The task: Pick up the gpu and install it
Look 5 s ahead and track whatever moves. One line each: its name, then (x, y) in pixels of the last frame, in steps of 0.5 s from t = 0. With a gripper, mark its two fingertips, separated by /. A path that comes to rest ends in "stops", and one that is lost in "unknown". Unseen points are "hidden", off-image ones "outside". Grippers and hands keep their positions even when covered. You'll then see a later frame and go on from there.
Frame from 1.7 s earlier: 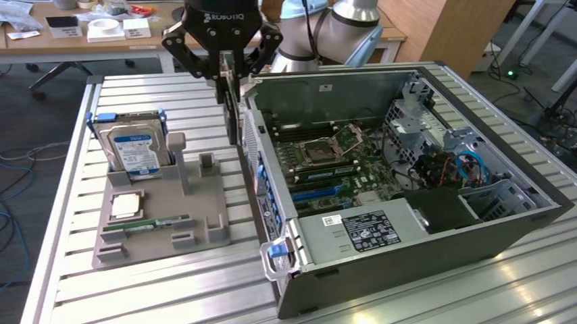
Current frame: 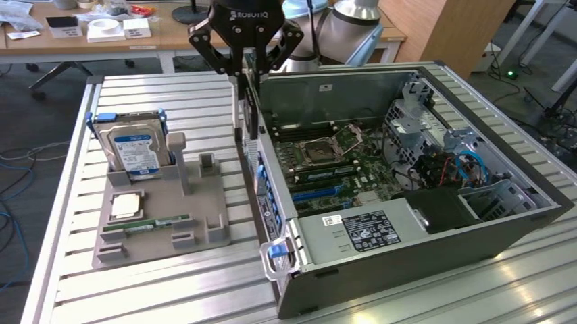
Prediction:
graphics card: (250, 100) (258, 99) (267, 97) (275, 96) (284, 95) (293, 94) (303, 93) (312, 92) (321, 91) (328, 90) (336, 89)
black Robotiq gripper: (243, 98)/(257, 97) (251, 97)/(265, 96) (259, 95)/(273, 95) (267, 94)/(281, 93) (276, 93)/(289, 92) (284, 92)/(298, 91) (293, 91)/(306, 90) (301, 90)/(315, 89) (310, 89)/(324, 88) (319, 88)/(332, 87) (327, 87)/(340, 86)

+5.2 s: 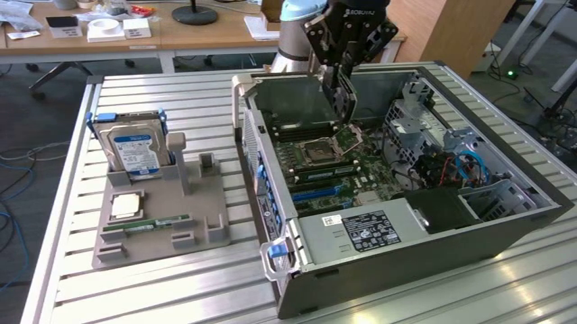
graphics card: (339, 88) (346, 87) (354, 87) (361, 86) (370, 84) (379, 84) (386, 83) (394, 82) (402, 82) (408, 82) (408, 82)
black Robotiq gripper: (331, 86)/(343, 86) (339, 86)/(351, 85) (347, 85)/(359, 84) (355, 85)/(366, 84) (364, 83)/(375, 83) (372, 83)/(383, 82) (380, 82)/(391, 81) (388, 82)/(398, 81) (395, 81)/(406, 80) (400, 81)/(411, 80) (400, 81)/(411, 80)

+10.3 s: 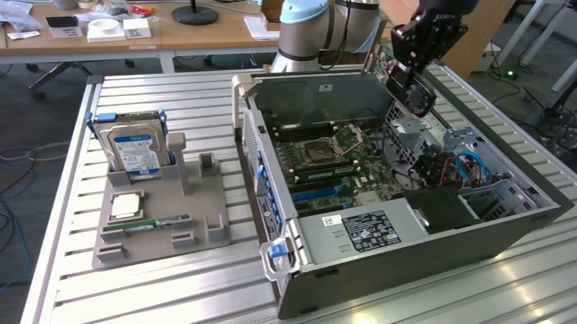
graphics card: (405, 83) (403, 83) (402, 82) (400, 82) (398, 82) (397, 82) (396, 82) stops

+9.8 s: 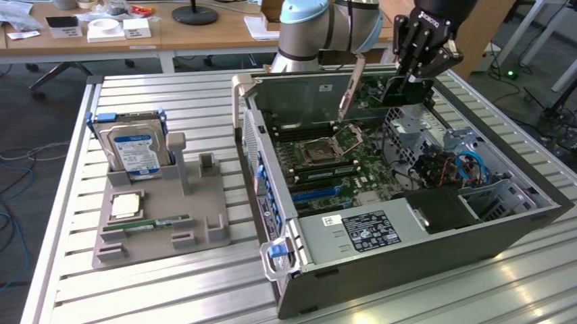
graphics card: (388, 90) (386, 93) (386, 94) (386, 95) (385, 95) (383, 97) (381, 98) stops
black Robotiq gripper: (407, 93)/(401, 86) (405, 95)/(399, 89) (405, 97)/(399, 90) (405, 97)/(399, 91) (404, 97)/(398, 91) (402, 98)/(396, 92) (400, 100)/(395, 94) stops

